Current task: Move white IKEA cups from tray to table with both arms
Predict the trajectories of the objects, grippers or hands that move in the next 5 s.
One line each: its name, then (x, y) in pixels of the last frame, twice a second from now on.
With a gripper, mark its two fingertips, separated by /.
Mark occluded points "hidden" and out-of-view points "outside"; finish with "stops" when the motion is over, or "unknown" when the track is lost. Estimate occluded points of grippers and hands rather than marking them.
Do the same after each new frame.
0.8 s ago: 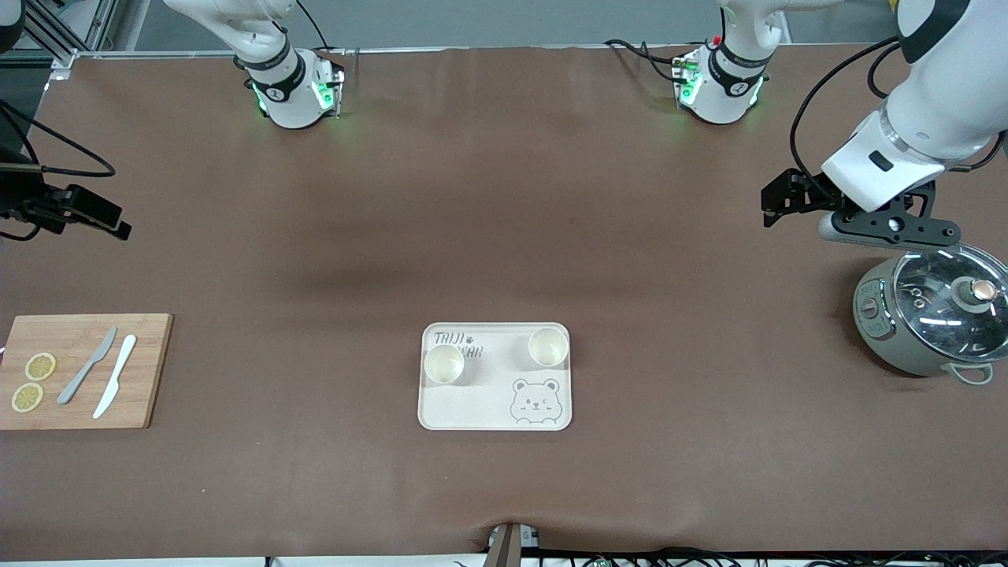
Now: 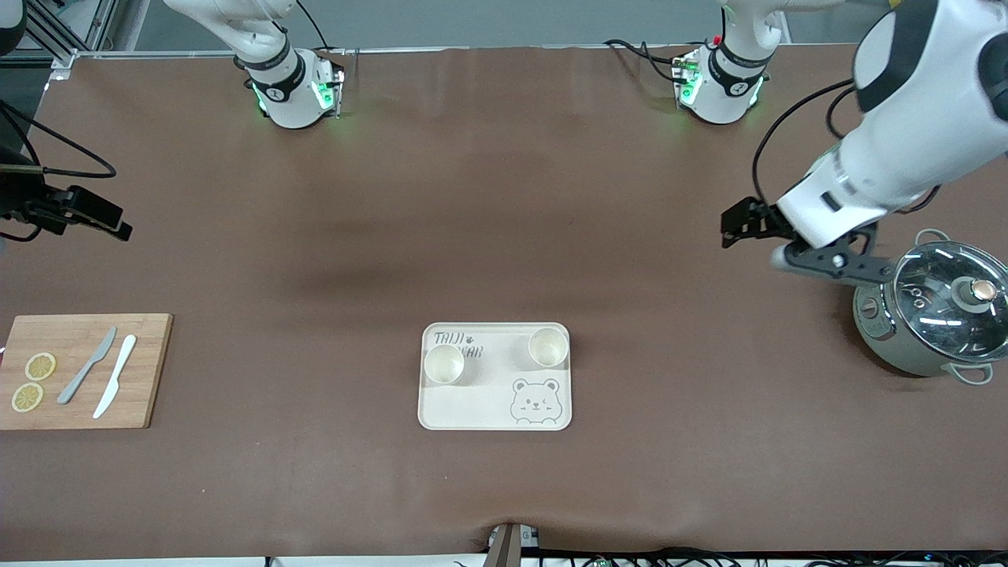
white cup: (444, 365) (444, 365) (444, 365) (444, 365) (444, 365) (444, 365) (440, 367) (430, 372) (420, 377) (379, 391) (303, 411)
white cup: (547, 346) (547, 346) (547, 346) (547, 346) (547, 346) (547, 346) (571, 341) (628, 329) (684, 317) (731, 295) (756, 272)
robot's left gripper: (724, 244)/(783, 256) (600, 294)/(652, 302) (547, 326)/(594, 332) (546, 342)/(591, 348) (541, 359)/(583, 366) (541, 361)/(581, 367) (554, 365)/(567, 367) (584, 353)/(586, 353) (667, 334)/(669, 334) (753, 301)/(755, 301) (764, 281)/(766, 282)
robot's right gripper: (69, 231)/(129, 236) (123, 270)/(176, 277) (211, 320)/(256, 335) (294, 345)/(335, 363) (356, 364)/(395, 382) (386, 364)/(424, 380) (405, 354)/(443, 370) (414, 360)/(434, 367) (423, 366)/(424, 367) (363, 391)/(365, 392) (281, 413)/(283, 413)

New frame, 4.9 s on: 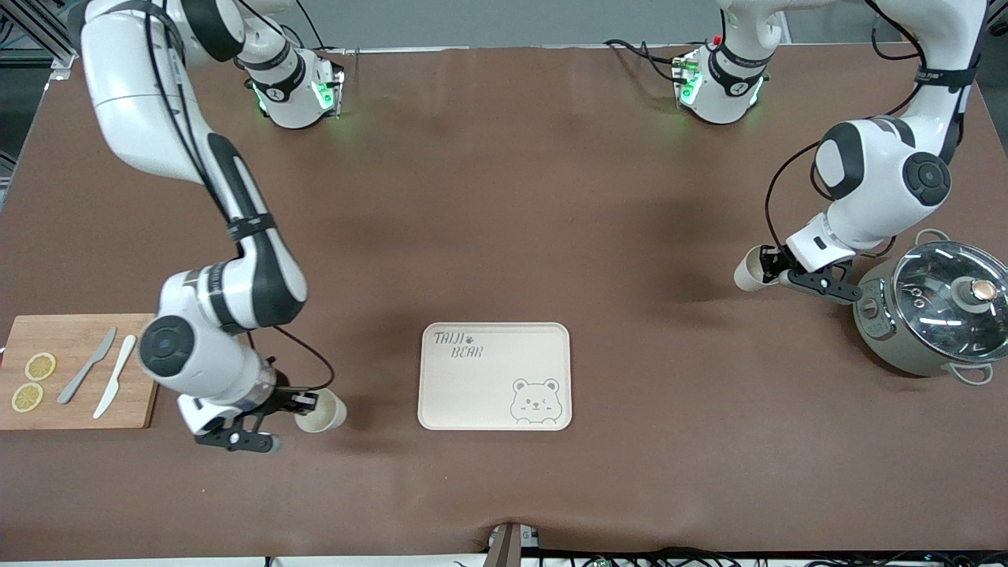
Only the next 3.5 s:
white cup: (321, 411) (258, 410) (215, 406) (221, 398) stops
robot's left gripper: (766, 280)/(768, 281) (763, 291)/(765, 292) (760, 297)/(774, 302) (757, 293)/(795, 308) (789, 301)/(835, 314) (750, 336)/(803, 337) (739, 287)/(800, 291) (838, 202)/(912, 212)
robot's right gripper: (304, 409)/(305, 410) (225, 418)/(226, 418) (187, 413)/(188, 412) (204, 403)/(207, 403) (189, 408)/(216, 401) (137, 404)/(186, 394) (88, 358)/(141, 359) (39, 302)/(99, 307)

